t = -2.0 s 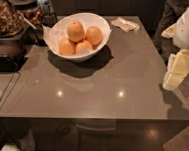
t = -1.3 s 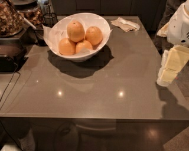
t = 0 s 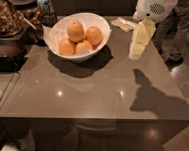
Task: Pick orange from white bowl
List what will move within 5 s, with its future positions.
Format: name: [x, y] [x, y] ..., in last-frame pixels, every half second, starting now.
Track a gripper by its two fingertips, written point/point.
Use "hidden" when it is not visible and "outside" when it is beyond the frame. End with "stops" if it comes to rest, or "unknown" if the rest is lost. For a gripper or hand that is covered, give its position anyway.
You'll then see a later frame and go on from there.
white gripper with yellow fingers: [133, 58]/[133, 18] [122, 51]/[124, 17] [110, 45]/[113, 16] [107, 43]/[111, 13] [99, 39]/[104, 11] [90, 35]/[94, 8] [86, 35]/[89, 7] [84, 37]/[89, 12] [82, 40]/[88, 16] [81, 40]/[86, 16] [76, 40]/[81, 16]

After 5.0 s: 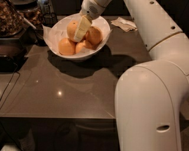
orange: [76, 31] [76, 31] [76, 31] [76, 31] [76, 31] [75, 30] [74, 29] [72, 24] [72, 22] [73, 20] [74, 26]
white gripper with yellow fingers: [76, 40]/[81, 16] [75, 41]/[79, 17] [74, 40]/[78, 19] [73, 40]/[77, 21] [72, 39]/[77, 23] [72, 39]/[77, 22] [71, 37]/[75, 20] [68, 33]/[73, 16] [68, 31]/[73, 15] [68, 30]/[73, 13] [68, 37]/[73, 19]

